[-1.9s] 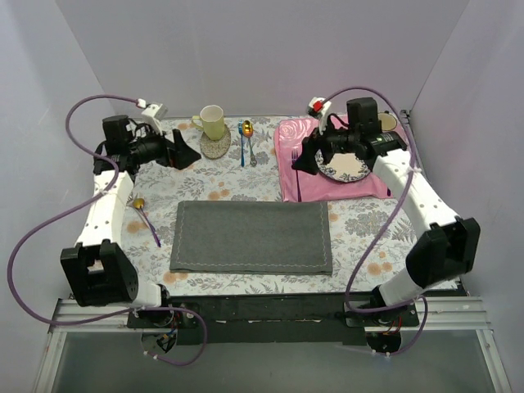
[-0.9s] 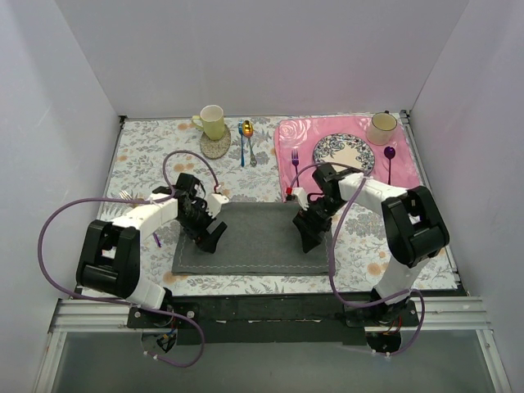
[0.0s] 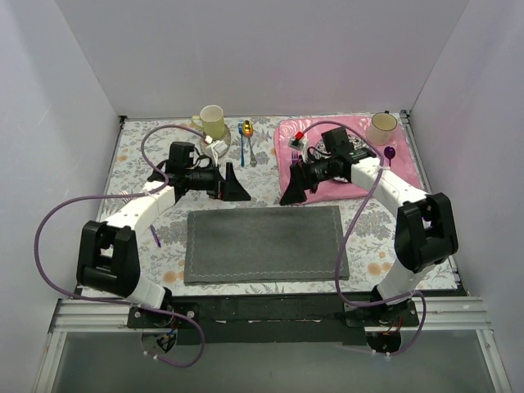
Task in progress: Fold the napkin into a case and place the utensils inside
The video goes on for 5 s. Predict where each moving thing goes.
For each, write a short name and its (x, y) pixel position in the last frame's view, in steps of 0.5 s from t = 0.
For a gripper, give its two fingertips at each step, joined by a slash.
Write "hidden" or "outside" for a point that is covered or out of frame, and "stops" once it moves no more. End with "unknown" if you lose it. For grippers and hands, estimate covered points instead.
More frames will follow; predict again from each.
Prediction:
robot's left gripper: (238, 195)/(251, 197) (249, 204)/(259, 196) (235, 212)/(242, 199) (215, 211)/(220, 197) (201, 204)/(214, 202) (205, 230)/(221, 230) (202, 234)/(218, 235) (216, 214)/(228, 211) (219, 214)/(232, 205) (218, 215)/(230, 205) (214, 216)/(226, 205)
robot's right gripper: (279, 203)/(286, 193) (249, 215)/(255, 216) (251, 217)/(258, 222) (251, 217)/(259, 221) (253, 209)/(260, 200) (282, 250)/(288, 246) (281, 260)/(287, 259) (254, 220)/(260, 218) (230, 207)/(235, 216) (234, 215)/(239, 226) (250, 216)/(254, 227)

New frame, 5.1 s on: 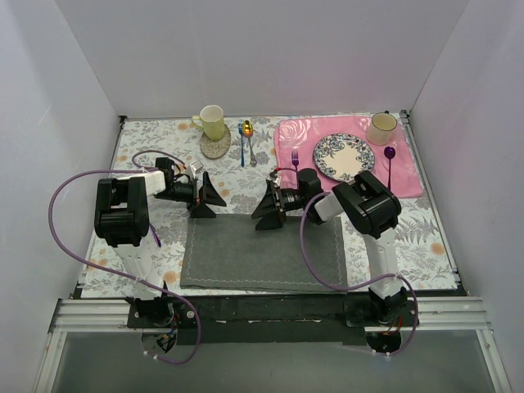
gray cloth napkin: (264, 253) (264, 253) (264, 253) (264, 253) (264, 253) (264, 253) (264, 253) (263, 253) (248, 241) (228, 226) (228, 227)
robot's left gripper: (214, 216)/(226, 205) (214, 216)/(225, 205) (214, 216)/(225, 205) (214, 216)/(225, 205) (214, 216)/(225, 204) (214, 216)/(225, 204) (216, 206)/(229, 202) (201, 244)/(207, 246) (191, 216)/(197, 218) (185, 189)/(198, 193) (185, 207)/(197, 208)
robot's right gripper: (251, 216)/(254, 226) (273, 219)/(273, 220) (274, 221)/(279, 227) (276, 218)/(279, 226) (295, 219)/(297, 226) (311, 222)/(311, 230) (309, 227)/(311, 230) (329, 230)/(330, 229) (318, 243)/(319, 242) (269, 242)/(270, 240) (281, 238)/(281, 236)

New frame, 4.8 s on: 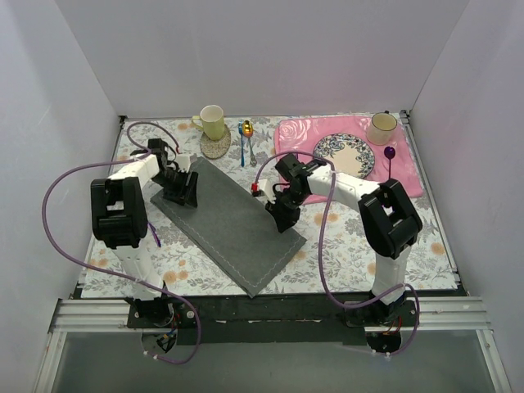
gray cloth napkin: (228, 226) (227, 230) (227, 230) (227, 230) (227, 230) (227, 230) (227, 232) (235, 239) (237, 238) (224, 210) (225, 212)
robot's left gripper: (184, 204)/(197, 206) (185, 199)/(197, 199) (172, 171)/(183, 172) (178, 183)/(187, 186) (174, 175)/(183, 178) (176, 181)/(181, 183) (180, 183)/(181, 184) (209, 193)/(211, 194) (218, 232)/(220, 233) (205, 200)/(207, 200) (209, 197)/(210, 198)
robot's right gripper: (279, 232)/(279, 230) (276, 249)/(276, 248) (265, 242)/(265, 241) (264, 237)/(264, 236) (265, 240)/(266, 239) (265, 241)/(265, 241) (264, 242)/(264, 242) (264, 237)/(264, 237) (277, 220)/(277, 220) (275, 219)/(275, 219) (275, 224)/(275, 224)

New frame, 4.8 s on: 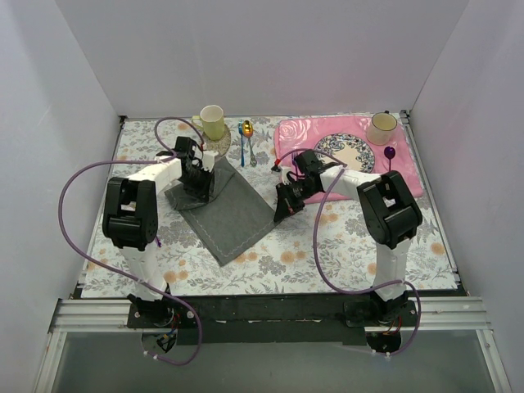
gray cloth napkin: (224, 210) (228, 216) stops
robot's left gripper: (207, 200)/(209, 201) (233, 200)/(235, 201) (242, 224)/(243, 225) (238, 226)/(246, 231) (229, 213)/(243, 222) (236, 210)/(252, 216) (244, 215)/(258, 218) (260, 223)/(270, 231) (240, 206)/(251, 216) (231, 234)/(238, 245) (232, 229)/(240, 242)
robot's right gripper: (275, 220)/(275, 220) (274, 224)/(274, 224) (274, 224)/(274, 224) (274, 224)/(274, 224) (274, 219)/(274, 219) (278, 218)/(278, 218) (278, 220)/(278, 220) (278, 220)/(278, 220) (278, 219)/(280, 219) (274, 206)/(282, 206) (271, 207)/(277, 207)

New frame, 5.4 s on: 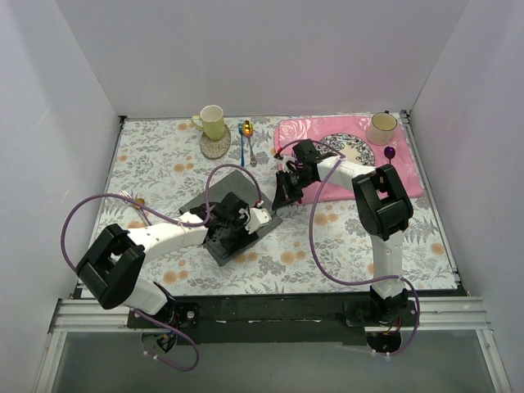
robot's left gripper: (232, 235)/(239, 249) (230, 238)/(235, 248) (230, 241)/(231, 243) (229, 246)/(230, 248) (229, 251)/(230, 253) (230, 252)/(231, 254) (231, 252)/(232, 254) (231, 253)/(232, 254) (229, 252)/(232, 260) (210, 217)/(218, 223) (209, 221)/(218, 225)
robot's right gripper: (273, 208)/(273, 208) (273, 208)/(273, 208) (271, 208)/(271, 208) (273, 212)/(273, 212) (275, 216)/(275, 216) (275, 218)/(275, 218) (276, 219)/(276, 219) (276, 214)/(276, 214) (275, 217)/(281, 217) (272, 198)/(274, 197) (273, 215)/(273, 215)

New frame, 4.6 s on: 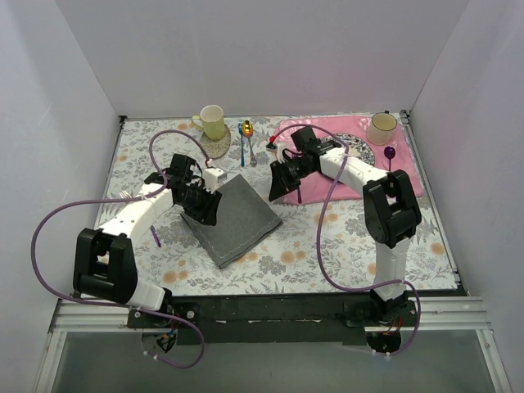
gray cloth napkin: (232, 220) (232, 220) (235, 226) (239, 231) stops
robot's left gripper: (208, 218)/(216, 223) (209, 221)/(218, 225) (209, 220)/(218, 224) (215, 199)/(229, 203) (215, 166)/(231, 168) (231, 198)/(239, 184) (231, 205)/(238, 190) (216, 207)/(221, 190) (216, 202)/(222, 188) (215, 210)/(223, 193) (216, 210)/(224, 193)
robot's right gripper: (269, 199)/(270, 199) (274, 218)/(275, 218) (277, 239)/(278, 239) (259, 216)/(264, 212) (251, 160)/(258, 154) (235, 192)/(244, 197) (236, 196)/(245, 202) (237, 196)/(246, 201) (229, 193)/(238, 199) (232, 197)/(241, 203) (236, 195)/(244, 200)

